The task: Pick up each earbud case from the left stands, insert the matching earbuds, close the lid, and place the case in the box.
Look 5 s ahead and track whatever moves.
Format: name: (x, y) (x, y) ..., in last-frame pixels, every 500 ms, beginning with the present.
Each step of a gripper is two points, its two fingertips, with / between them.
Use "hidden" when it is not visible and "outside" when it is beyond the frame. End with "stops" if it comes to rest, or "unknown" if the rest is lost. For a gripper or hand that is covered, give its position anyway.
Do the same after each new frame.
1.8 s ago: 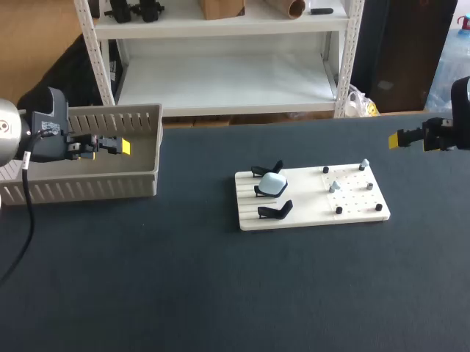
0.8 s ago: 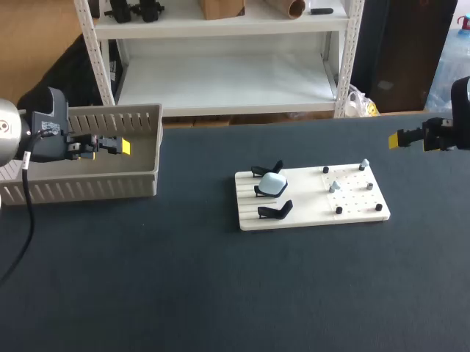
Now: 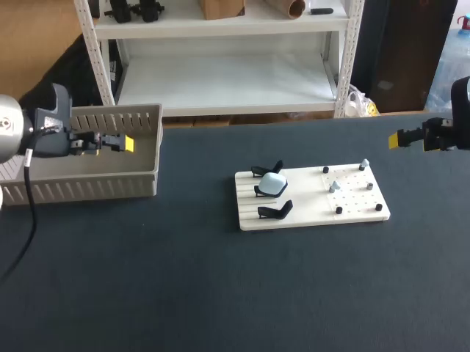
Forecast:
robot's left gripper: (97, 151)/(130, 148) (126, 125)/(153, 136) (175, 127)/(188, 153) (210, 138)/(216, 168) (232, 156)/(236, 185) (241, 161)/(244, 190) (248, 173)/(249, 201) (250, 170)/(251, 198) (257, 173)/(258, 201) (259, 175)/(261, 192) (262, 178)/(263, 192)

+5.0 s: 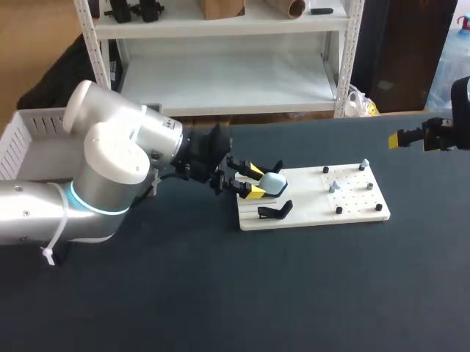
light blue earbud case: (272, 183) (272, 183) (272, 183) (272, 182) (262, 163) (253, 149) (250, 148) (253, 149) (258, 148) stops
robot's left gripper: (262, 178)/(263, 192) (265, 179)/(266, 192) (268, 179)/(268, 190) (268, 181)/(269, 188) (260, 162)/(260, 169) (250, 144)/(250, 152) (247, 148)/(247, 156) (247, 146)/(248, 155) (257, 147)/(258, 156) stops
robot's right gripper: (392, 144)/(424, 147) (392, 144)/(424, 147) (392, 144)/(424, 147) (392, 144)/(424, 147) (392, 144)/(424, 147) (392, 144)/(424, 147) (392, 144)/(424, 147) (392, 144)/(424, 147) (385, 149)/(417, 150) (365, 159)/(395, 153) (337, 171)/(366, 161)

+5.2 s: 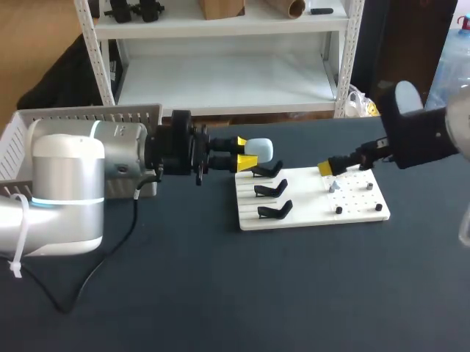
robot's right gripper: (322, 170)/(351, 160) (285, 169)/(316, 158) (265, 164)/(297, 154) (261, 160)/(293, 152) (261, 158)/(294, 150) (262, 156)/(295, 148) (261, 151)/(295, 144) (282, 127)/(316, 119) (339, 146)/(376, 133) (357, 160)/(390, 147) (356, 164)/(383, 155)

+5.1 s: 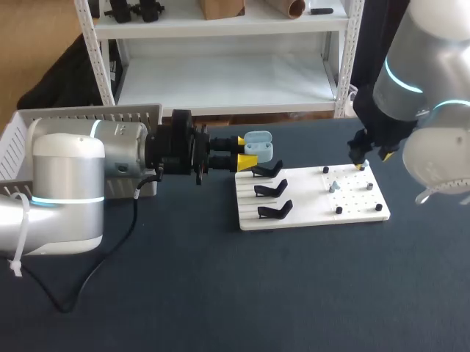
light blue earbud case: (258, 147) (258, 147) (258, 147) (258, 147) (258, 147) (258, 147) (258, 147) (258, 147) (259, 150) (258, 156) (256, 161)
light blue earbud: (365, 164) (365, 164) (365, 164) (365, 164) (365, 164) hidden (370, 155) (351, 148) (333, 146) (322, 148) (306, 148)
robot's left gripper: (257, 149)/(257, 158) (257, 149)/(257, 158) (257, 149)/(257, 158) (257, 149)/(257, 158) (257, 149)/(257, 158) (257, 149)/(257, 158) (257, 149)/(257, 158) (257, 149)/(257, 158) (257, 149)/(257, 158) (256, 158)/(256, 167) (255, 162)/(255, 171)
robot's right gripper: (359, 166)/(382, 157) (360, 166)/(376, 160) (360, 168)/(375, 163) (362, 167)/(373, 163) (363, 168)/(372, 165) (365, 165)/(371, 163) (370, 160)/(377, 157) (353, 152)/(361, 149) (339, 150)/(348, 147) (319, 152)/(328, 151) (298, 153)/(307, 153)

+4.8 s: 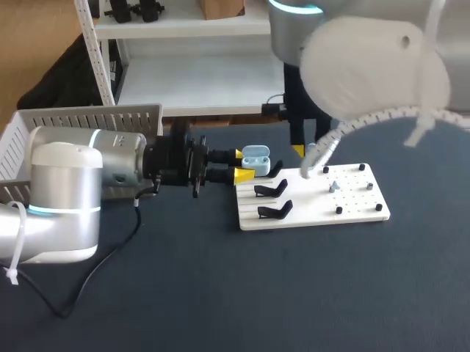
light blue earbud case: (256, 161) (258, 161) (258, 161) (262, 161) stops
light blue earbud: (311, 150) (299, 147) (292, 143) (286, 147) (278, 150) (271, 151) (270, 152) (269, 153) (268, 154) (270, 158) (271, 160)
robot's left gripper: (254, 162)/(254, 171) (256, 162)/(256, 171) (256, 162)/(256, 171) (261, 162)/(261, 171) stops
robot's right gripper: (308, 154)/(317, 154) (297, 152)/(307, 152) (290, 147)/(299, 148) (287, 151)/(296, 152) (277, 154)/(286, 155) (270, 155)/(279, 156) (270, 157)/(279, 158) (268, 157)/(277, 158) (270, 157)/(278, 158) (270, 159)/(278, 160) (265, 141)/(281, 144)

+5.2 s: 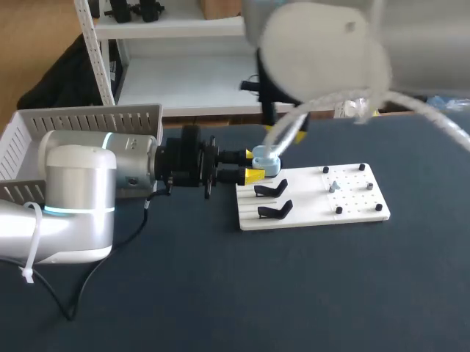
light blue earbud: (336, 186) (336, 186) (336, 186) (336, 186) (336, 186) (336, 186) (336, 186) (338, 181) (342, 170) (337, 149) (329, 132)
robot's right gripper: (281, 136)/(300, 139) (323, 139)/(357, 143) (335, 163)/(360, 168) (331, 177)/(352, 183) (333, 181)/(349, 187) (333, 186)/(346, 190) (334, 187)/(343, 191) (334, 187)/(341, 190) (339, 175)/(346, 178) (342, 150)/(350, 152) (325, 133)/(333, 133)

